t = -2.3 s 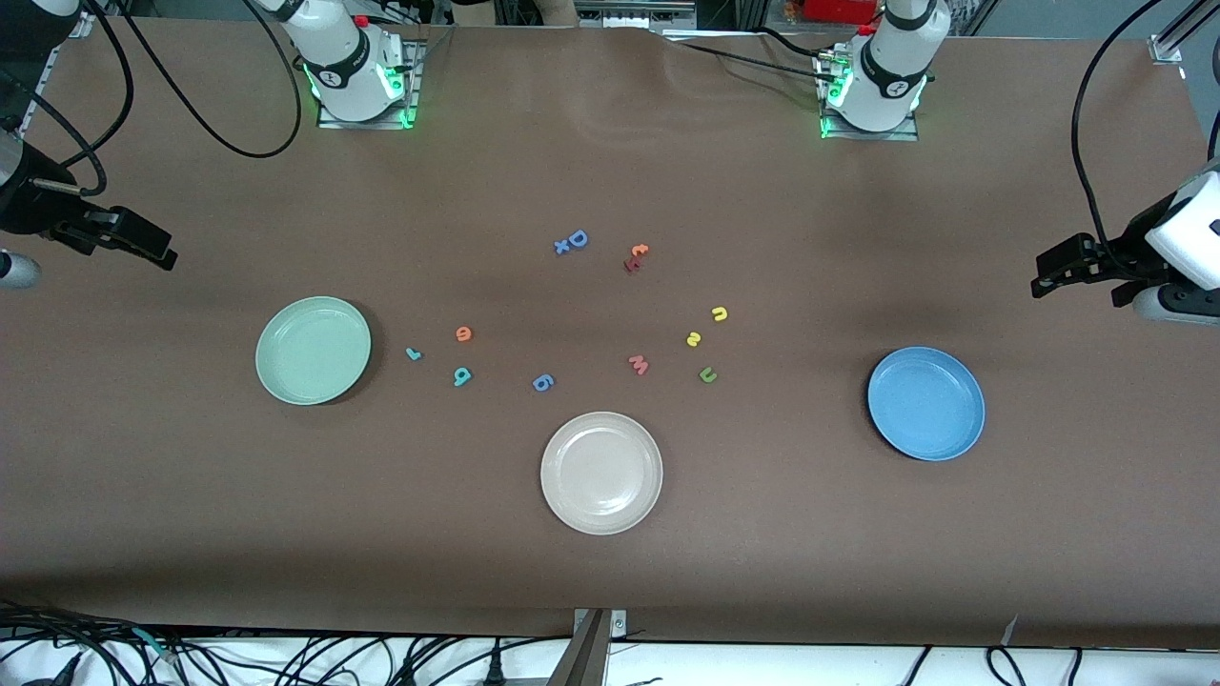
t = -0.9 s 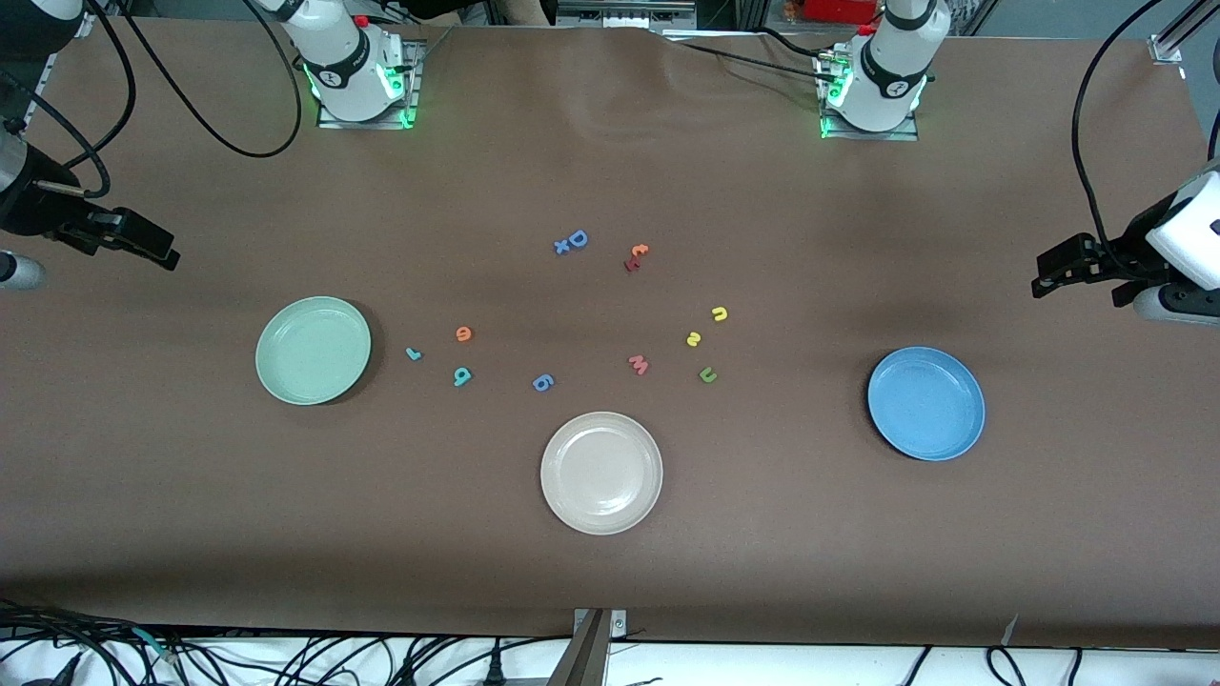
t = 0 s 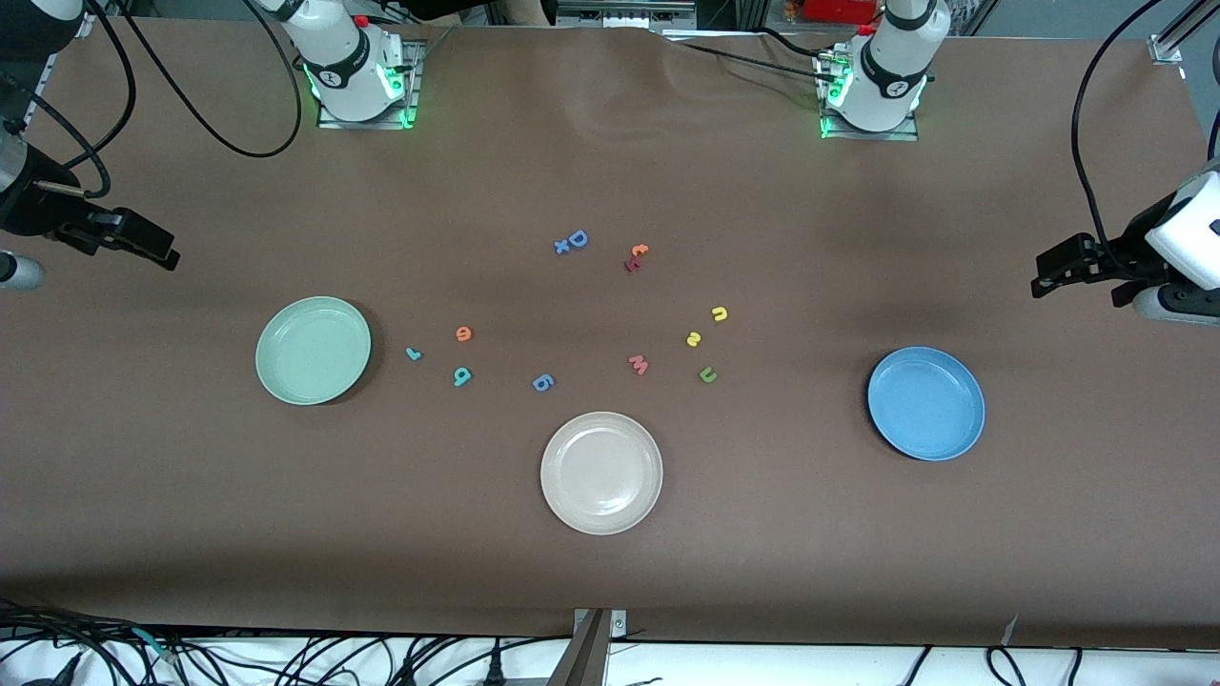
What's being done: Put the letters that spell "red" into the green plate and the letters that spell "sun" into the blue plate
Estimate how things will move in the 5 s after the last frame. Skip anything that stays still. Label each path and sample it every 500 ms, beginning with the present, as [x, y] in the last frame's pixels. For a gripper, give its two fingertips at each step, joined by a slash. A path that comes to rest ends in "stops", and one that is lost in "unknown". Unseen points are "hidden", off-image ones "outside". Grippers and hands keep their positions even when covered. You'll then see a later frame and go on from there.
robot's left gripper: [1036, 290]/[1110, 298] [1036, 290]/[1110, 298] [1036, 290]/[1110, 298] [1036, 290]/[1110, 298] [1036, 290]/[1110, 298] [1036, 290]/[1110, 298] [1035, 289]/[1109, 298] [964, 299]/[1032, 313] [874, 331]/[931, 347] [796, 336]/[851, 351] [739, 340]/[791, 352]
robot's right gripper: [100, 249]/[172, 263] [100, 249]/[172, 263] [90, 250]/[162, 264] [48, 245]/[116, 266] [68, 262]/[134, 283] [96, 277]/[159, 296] [191, 323]/[245, 339] [314, 329]/[364, 345] [404, 336]/[451, 352] [444, 329]/[488, 346] [436, 332]/[479, 346]

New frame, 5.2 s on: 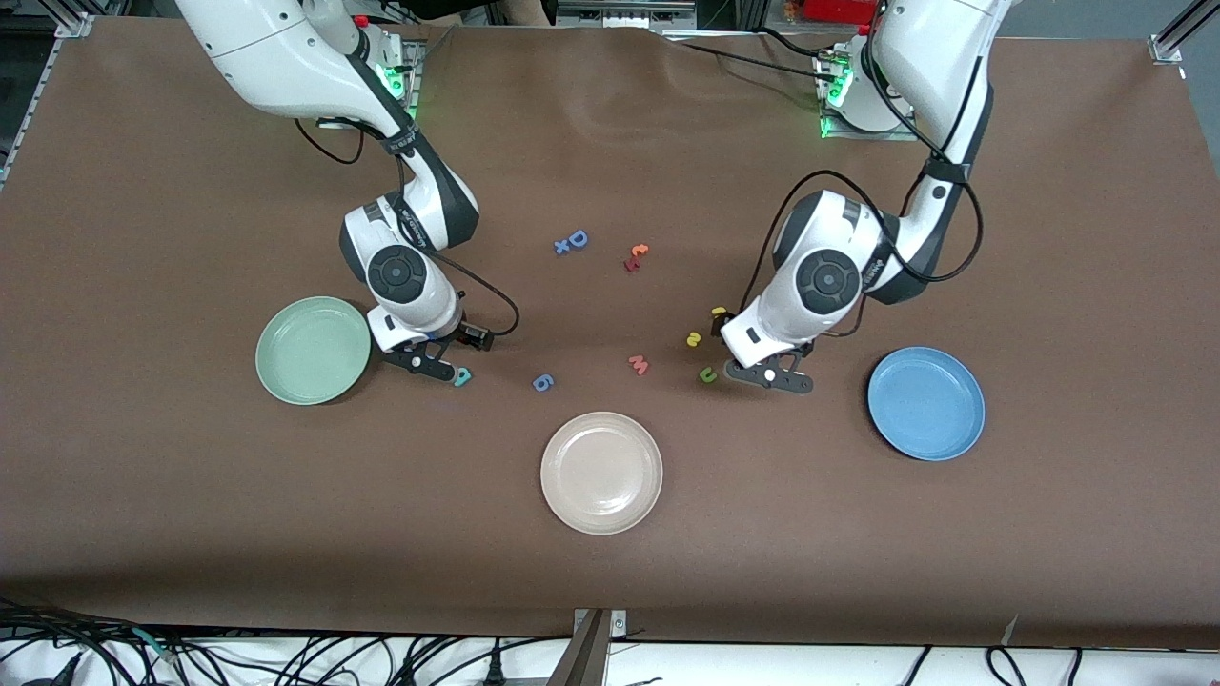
robot's left gripper: [727, 339]/[777, 350] [711, 329]/[760, 340] [708, 310]/[755, 320] [700, 302]/[747, 311] [697, 306]/[744, 315] [698, 308]/[741, 317] [699, 309]/[730, 314] [700, 310]/[723, 314] stops
robot's right gripper: [438, 331]/[477, 344] [446, 334]/[477, 343] [454, 338]/[468, 342] [442, 335]/[456, 339] [319, 338]/[335, 341] [280, 347]/[295, 349] [279, 352]/[304, 354] [263, 343]/[311, 348] [328, 337]/[375, 347] [379, 352]/[423, 361] [390, 354]/[429, 362]

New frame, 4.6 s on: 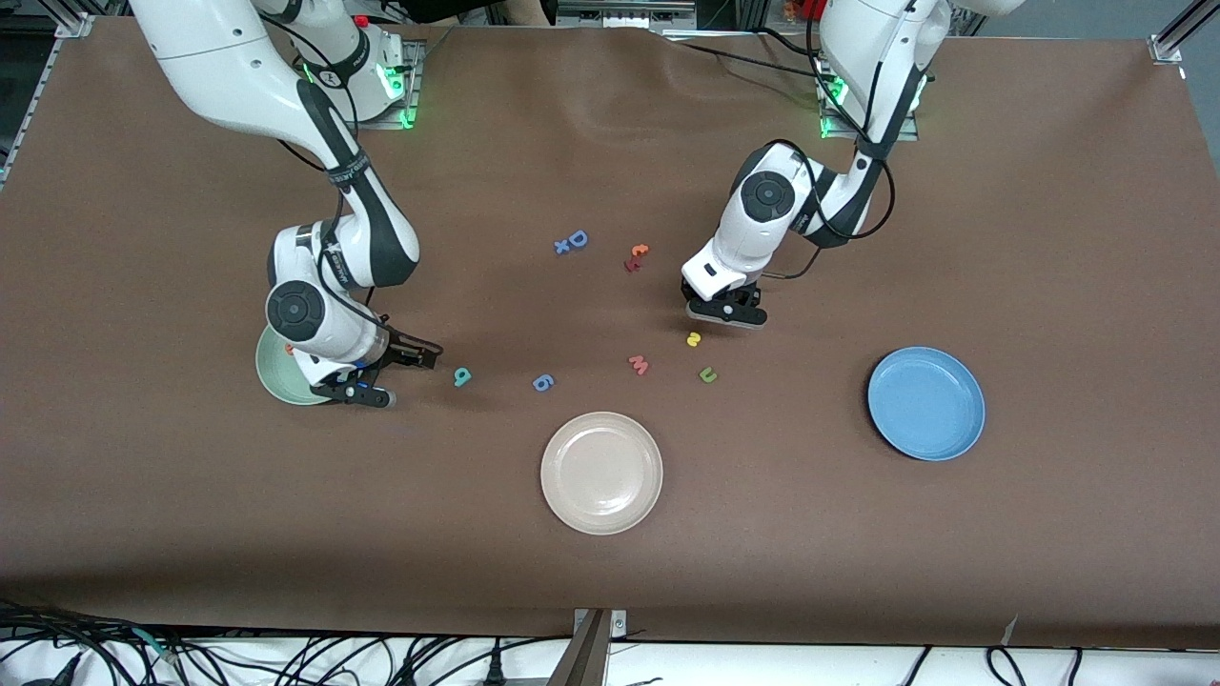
robot's left gripper: [701, 311]/[716, 314] [701, 311]/[717, 314] [710, 320]/[726, 323] [712, 322]/[728, 325] [726, 332]/[741, 335] [753, 341]/[768, 344] [815, 355]/[831, 359] [872, 363]/[888, 370] [904, 376]/[919, 384] [920, 400]/[938, 409] [916, 392]/[965, 417]
robot's right gripper: [382, 354]/[425, 362] [391, 354]/[428, 362] [395, 357]/[428, 364] [398, 358]/[426, 364] [400, 357]/[426, 363] [402, 357]/[423, 361] [406, 357]/[419, 360] [407, 357]/[418, 359] [408, 357]/[417, 359] [408, 357]/[417, 359] [375, 344]/[385, 346]

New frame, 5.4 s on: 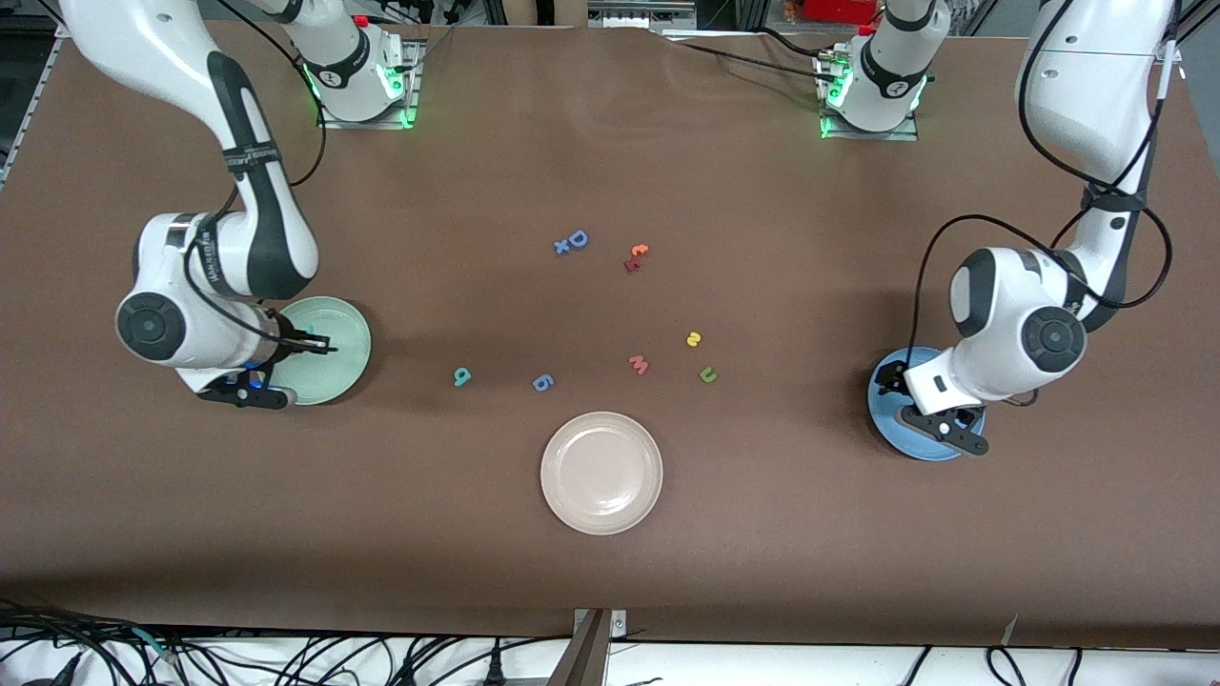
robot's left gripper: [886, 390]/[936, 414] [807, 374]/[859, 384] [749, 357]/[800, 357] [724, 352]/[774, 347] [703, 363]/[752, 354] [698, 369]/[745, 355] [692, 372]/[737, 356] [687, 374]/[732, 359] [690, 372]/[725, 360] [691, 373]/[721, 363] [694, 375]/[716, 367]
robot's right gripper: [307, 341]/[317, 342] [306, 350]/[316, 351] [292, 349]/[330, 354] [346, 343]/[387, 354] [403, 359]/[444, 371] [430, 370]/[470, 381] [438, 368]/[475, 380] [443, 371]/[472, 380] [451, 375]/[466, 380] [445, 375]/[460, 379] [371, 364]/[387, 368]

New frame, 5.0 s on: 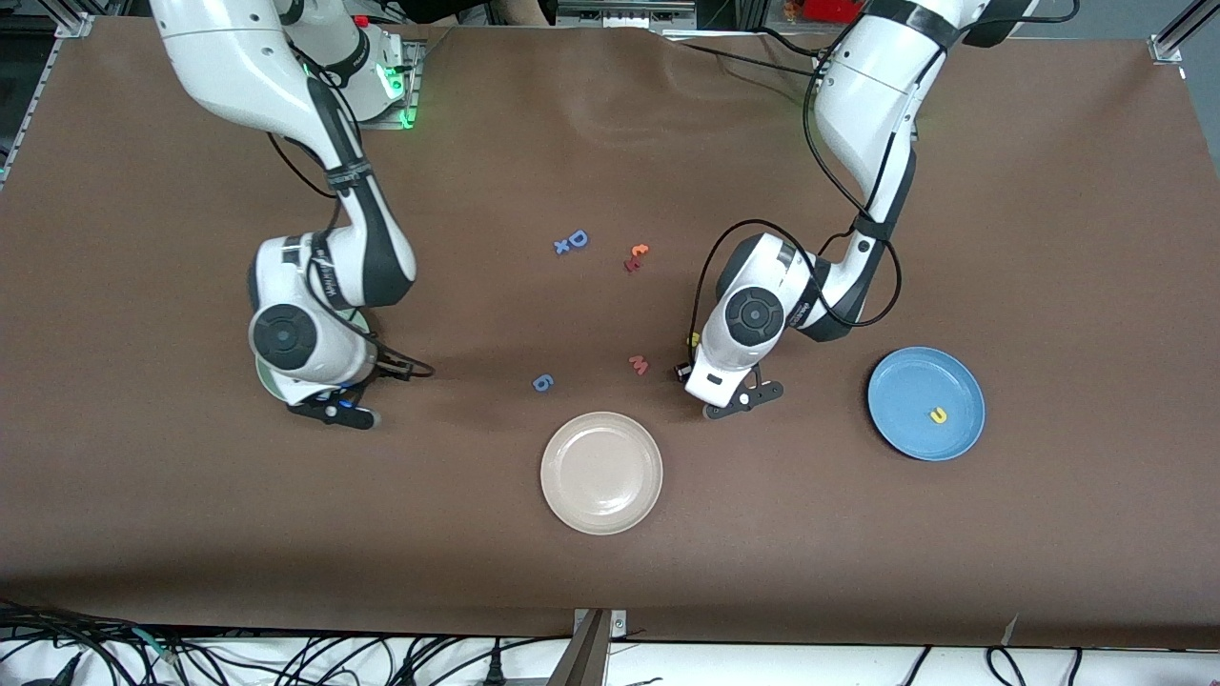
robot's left gripper: [694, 375]/[716, 367] [697, 374]/[711, 369] [697, 374]/[711, 369] [698, 375]/[712, 371] [712, 380]/[726, 377] [760, 382]/[774, 381] [834, 379]/[850, 381] [884, 384]/[899, 389] [901, 394]/[918, 400] [894, 390]/[942, 407] [862, 387]/[911, 403]
robot's right gripper: [374, 365]/[390, 369] [324, 355]/[340, 358] [317, 350]/[348, 355] [282, 350]/[334, 359] [213, 331]/[271, 343] [150, 316]/[216, 331] [106, 291]/[175, 306] [108, 291]/[177, 305] [105, 294]/[175, 307] [96, 285]/[167, 297] [105, 284]/[176, 297]

